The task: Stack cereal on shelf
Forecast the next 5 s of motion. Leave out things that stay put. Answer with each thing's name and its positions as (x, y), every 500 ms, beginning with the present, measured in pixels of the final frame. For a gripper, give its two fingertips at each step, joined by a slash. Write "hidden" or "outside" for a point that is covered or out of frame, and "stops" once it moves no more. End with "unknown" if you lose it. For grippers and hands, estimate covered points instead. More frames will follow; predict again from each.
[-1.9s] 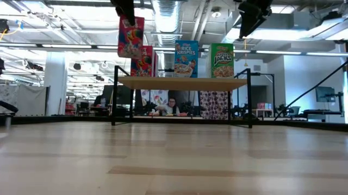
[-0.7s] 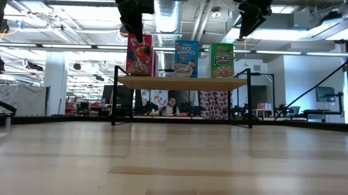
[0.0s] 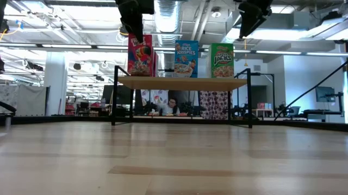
robot's left gripper: (143, 45)/(142, 43) (143, 45)/(142, 42) (142, 46)/(141, 43) (142, 46)/(141, 43) (140, 47)/(141, 43) (140, 46)/(141, 43) (141, 45)/(141, 42) (141, 46)/(141, 43) (140, 31)/(140, 27) (119, 37)/(119, 34) (123, 45)/(125, 44)

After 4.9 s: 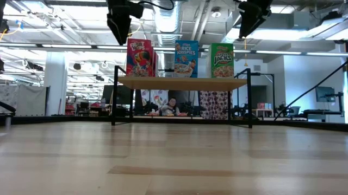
robot's left gripper: (121, 45)/(123, 43) (128, 45)/(130, 44) (124, 45)/(125, 44) (124, 37)/(126, 34) (133, 34)/(136, 31) (129, 41)/(131, 40) (130, 46)/(132, 46) (127, 45)/(129, 46) (128, 41)/(129, 41) (125, 27)/(128, 25) outside
robot's right gripper: (239, 43)/(244, 42) (239, 43)/(244, 42) (239, 43)/(244, 42) (239, 43)/(244, 42) (239, 43)/(244, 42) (239, 43)/(244, 42) (239, 43)/(244, 42) (239, 43)/(244, 42) (239, 43)/(244, 42) (238, 40)/(243, 41) (247, 10)/(252, 18)

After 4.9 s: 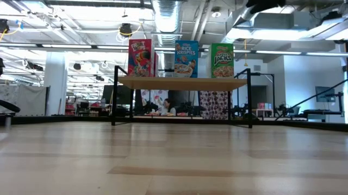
robot's left gripper: (115, 1)/outside outside (112, 2)/outside (100, 27)/(98, 14) (89, 47)/(87, 34) (89, 72)/(89, 61) (89, 76)/(90, 66) (89, 75)/(90, 70) stops
robot's right gripper: (244, 13)/(249, 19) (251, 9)/(253, 19) outside/(257, 11) (274, 9)/(267, 25) (281, 27)/(272, 44) (281, 27)/(273, 45) (275, 38)/(272, 54) (266, 56)/(264, 70) (266, 61)/(264, 74) (265, 81)/(263, 90) (265, 81)/(263, 90)

